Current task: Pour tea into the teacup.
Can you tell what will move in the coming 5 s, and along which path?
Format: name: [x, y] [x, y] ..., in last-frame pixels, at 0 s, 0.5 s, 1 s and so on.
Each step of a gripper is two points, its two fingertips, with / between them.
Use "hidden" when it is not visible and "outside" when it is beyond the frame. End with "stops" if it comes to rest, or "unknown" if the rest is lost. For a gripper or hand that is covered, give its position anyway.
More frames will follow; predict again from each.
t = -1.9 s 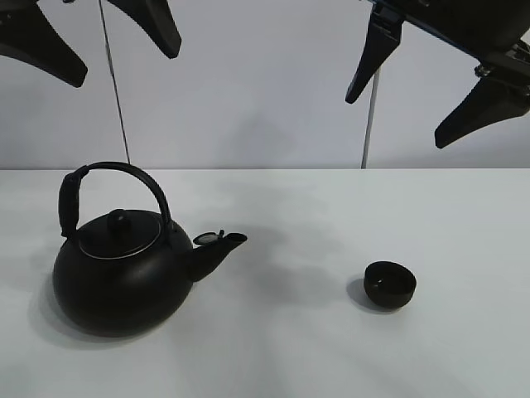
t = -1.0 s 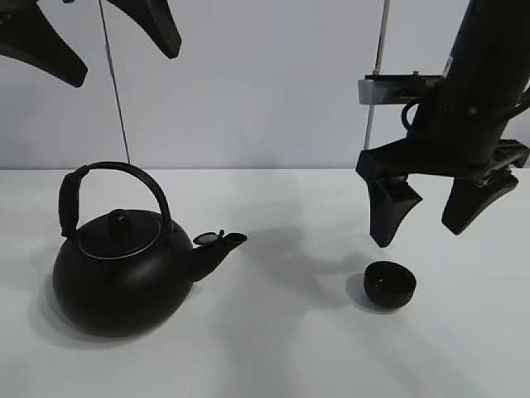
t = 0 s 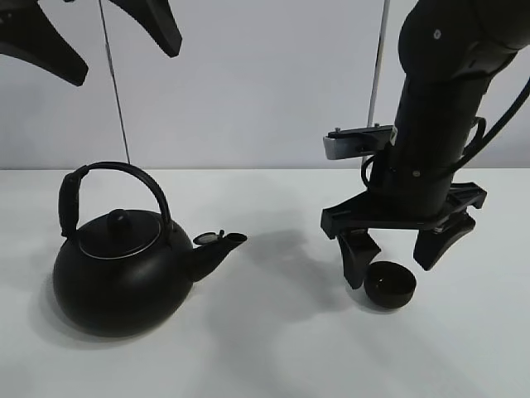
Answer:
small black teacup: [389, 285] [389, 285] [347, 263] [301, 280] [297, 288] stops
left gripper: [81, 84]/[176, 56] [81, 83]/[176, 55] [81, 83]/[176, 55] [82, 82]/[176, 54] [82, 82]/[176, 54] [82, 82]/[176, 54] [82, 82]/[176, 54] [82, 81]/[176, 52] [71, 71]/[163, 51] [29, 32]/[120, 22] outside
right gripper: [355, 288]/[425, 269] [366, 296]/[406, 285] [323, 272]/[364, 264] [276, 293]/[315, 283] [266, 298]/[326, 279] [297, 236]/[372, 227] [351, 144]/[435, 156] [363, 133]/[448, 148] [360, 128]/[445, 144] [349, 103]/[430, 121] [342, 81]/[419, 101]

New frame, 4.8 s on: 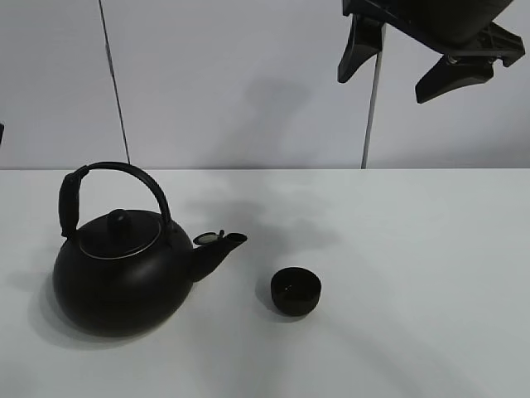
black teapot: [130, 261] [130, 261] [130, 261] [130, 261] [130, 261] [129, 261] [128, 257] [161, 227] [191, 211] [195, 214] [191, 220]
left gripper: outside outside [76, 208]/[69, 200] [83, 196]/[74, 191] [94, 214]/[78, 208] [103, 195]/[85, 188] [107, 192]/[94, 183] [143, 161]/[132, 152] [179, 146]/[169, 137] [188, 148]/[178, 139] [187, 153]/[179, 144]
right gripper: [342, 82]/[420, 102] [341, 79]/[418, 99] [340, 75]/[417, 96] stops

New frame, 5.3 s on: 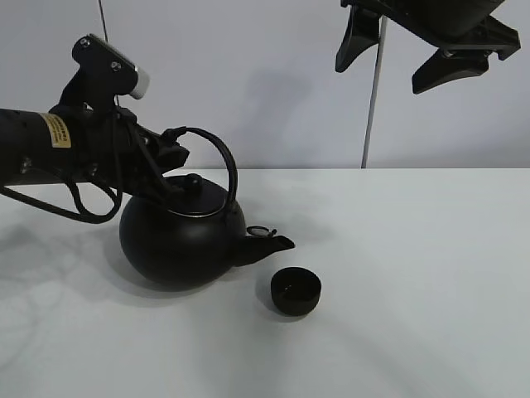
black teapot: [189, 224] [187, 227] [188, 228] [191, 228] [194, 226] [198, 222] [201, 220] [204, 219] [185, 220] [161, 228] [158, 232]
left gripper: [187, 156]/[179, 147] [189, 160]/[180, 151] [191, 159]/[183, 150] [195, 159]/[187, 150] [200, 157]/[192, 148] [206, 154]/[198, 145] [208, 153]/[200, 143] [207, 153]/[198, 143] [174, 155]/[164, 145] [140, 164]/[129, 155] [136, 168]/[126, 159]

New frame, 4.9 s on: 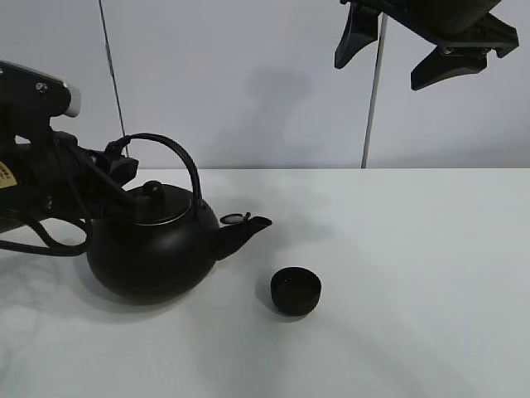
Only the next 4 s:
black teapot: [158, 231] [157, 235] [153, 244] stops
left gripper: [137, 167]/[126, 158] [136, 170]/[125, 161] [132, 179]/[121, 170] [133, 172]/[119, 162] [130, 190]/[107, 177] [140, 183]/[86, 164] [135, 163]/[113, 145] [126, 143]/[153, 127] [117, 123]/[193, 109]
right gripper: [338, 68]/[414, 89] [338, 68]/[414, 89] [338, 68]/[414, 89] [338, 68]/[414, 89] [338, 68]/[414, 89] [338, 68]/[414, 89] [338, 73]/[415, 95] [338, 79]/[416, 102] [338, 85]/[416, 109]

